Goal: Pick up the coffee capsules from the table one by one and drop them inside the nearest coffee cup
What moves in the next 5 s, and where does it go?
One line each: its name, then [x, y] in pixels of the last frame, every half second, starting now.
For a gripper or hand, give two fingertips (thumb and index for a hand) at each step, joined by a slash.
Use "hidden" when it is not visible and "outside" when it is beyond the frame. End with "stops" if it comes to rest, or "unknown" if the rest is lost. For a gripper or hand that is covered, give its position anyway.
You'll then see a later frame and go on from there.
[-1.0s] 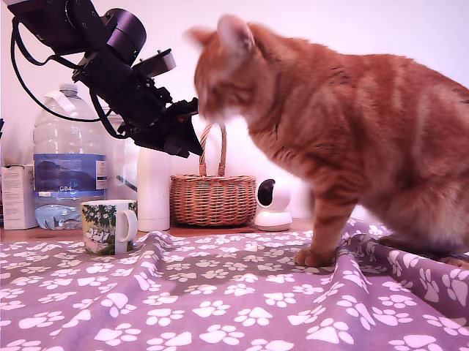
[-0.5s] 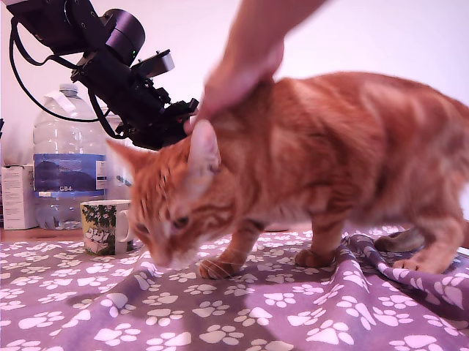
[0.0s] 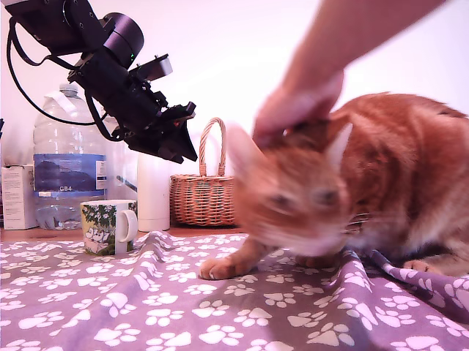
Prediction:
dark coffee capsule: [176, 146] [158, 144] [141, 141] [124, 139] [108, 142] [93, 145] [93, 160] [103, 178] hidden hidden hidden
orange tabby cat: [358, 186] [353, 191] [349, 196] [346, 200] [348, 200] stops
human hand: [258, 149]/[264, 142] [281, 165]/[283, 150] [305, 181]/[303, 158] [324, 195]/[319, 166] [326, 202]/[319, 170] [327, 209]/[319, 175] [326, 212]/[318, 177] [323, 212]/[315, 176] [321, 211]/[313, 176] [318, 210]/[312, 176] [317, 215]/[313, 178]
gripper: [184, 160]/[195, 158] [178, 171]/[190, 169] [147, 148]/[159, 146] [123, 156]/[136, 154] [92, 160]/[106, 159] [88, 165]/[102, 164] [98, 159]/[111, 158] [107, 197]/[120, 195] [117, 198]/[132, 196] [113, 197]/[136, 194] [138, 189]/[142, 188]

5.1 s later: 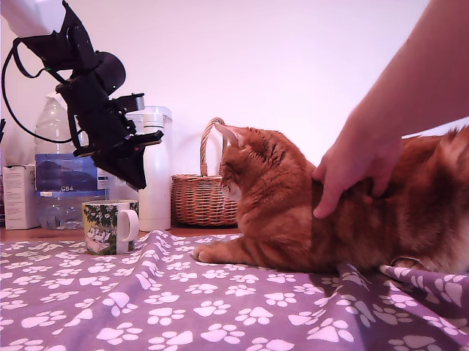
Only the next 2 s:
gripper: [142, 187]/[143, 187] [143, 125]/[143, 125] [119, 129]/[120, 129] [109, 129]/[110, 129] unknown

